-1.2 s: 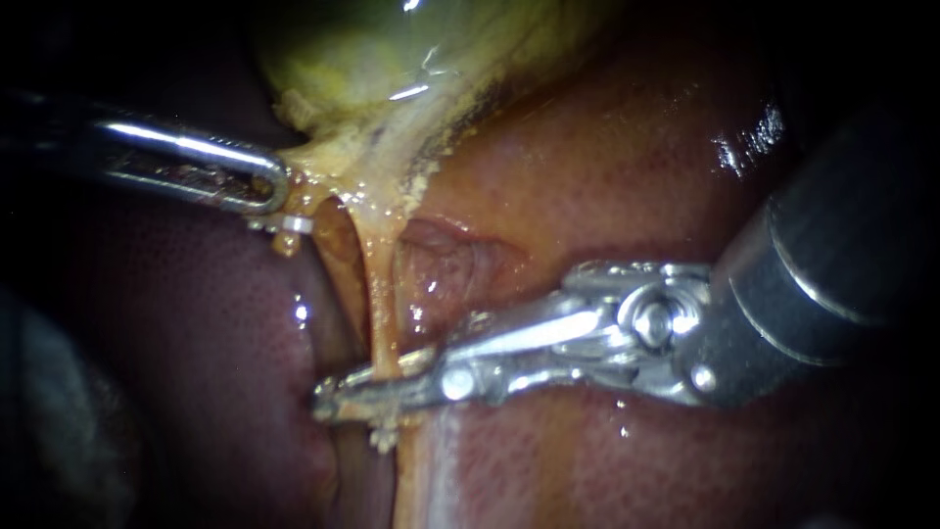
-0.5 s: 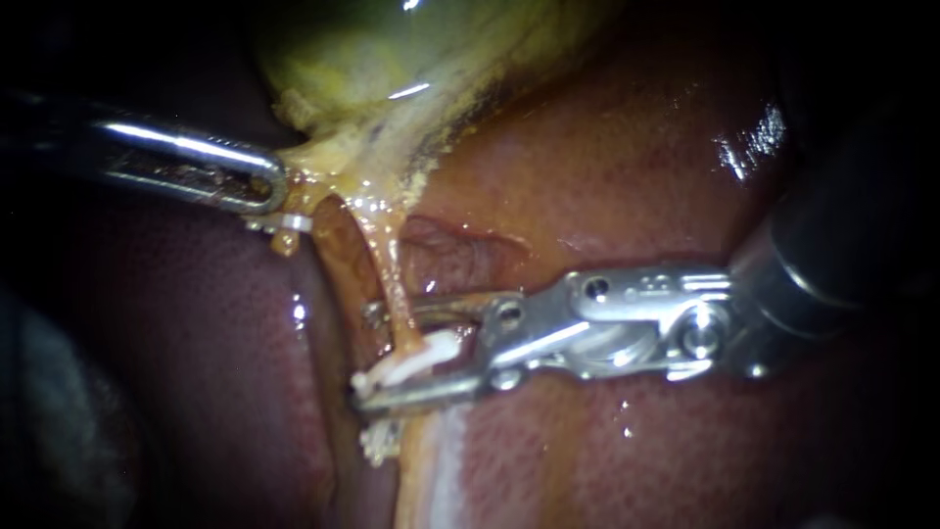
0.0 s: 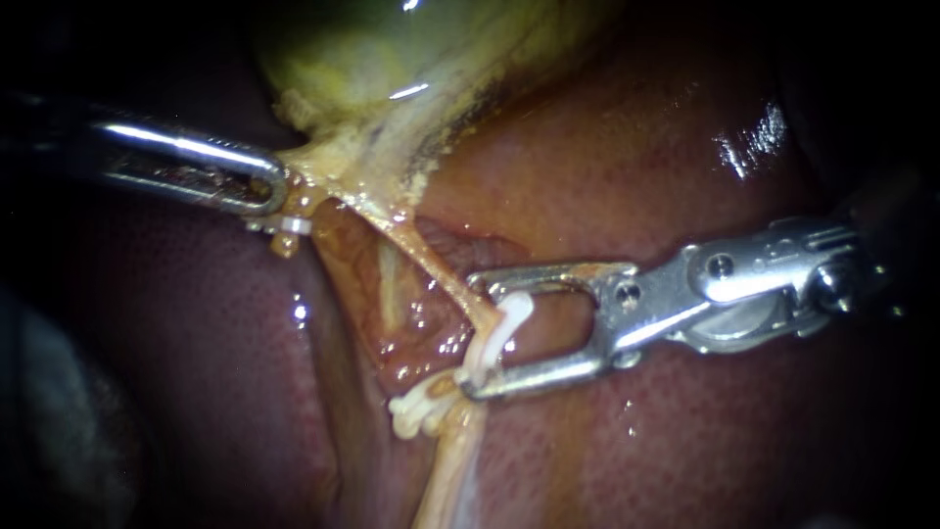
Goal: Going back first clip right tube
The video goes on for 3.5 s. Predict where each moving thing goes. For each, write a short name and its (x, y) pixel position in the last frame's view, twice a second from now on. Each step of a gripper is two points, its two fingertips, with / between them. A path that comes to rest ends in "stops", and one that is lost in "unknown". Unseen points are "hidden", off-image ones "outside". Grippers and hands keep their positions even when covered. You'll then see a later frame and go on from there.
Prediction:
white surgical clip: (495, 338) (444, 347) (393, 357) (391, 366) (395, 367) (399, 367) (400, 369) (410, 373)
thin orange tissue tube: (466, 356) (430, 362) (393, 369) (397, 370) (402, 370) (405, 370) (406, 372) (414, 378)
pair of white clips: (426, 406) (397, 420) (367, 434) (366, 444) (369, 443) (373, 442) (375, 442) (382, 447)
left gripper: (286, 182)/(284, 194) (288, 183)/(285, 195) (289, 184)/(286, 195) (290, 184)/(287, 195) (289, 184)/(286, 196) (288, 185)/(285, 197) (290, 187)/(287, 198) (305, 193)/(303, 204)
right gripper: (472, 282)/(466, 389) (419, 291)/(410, 395) (367, 299)/(353, 401) (345, 318)/(328, 411) (411, 294)/(405, 389) (491, 268)/(496, 369) (543, 259)/(551, 367) (562, 244)/(570, 354)

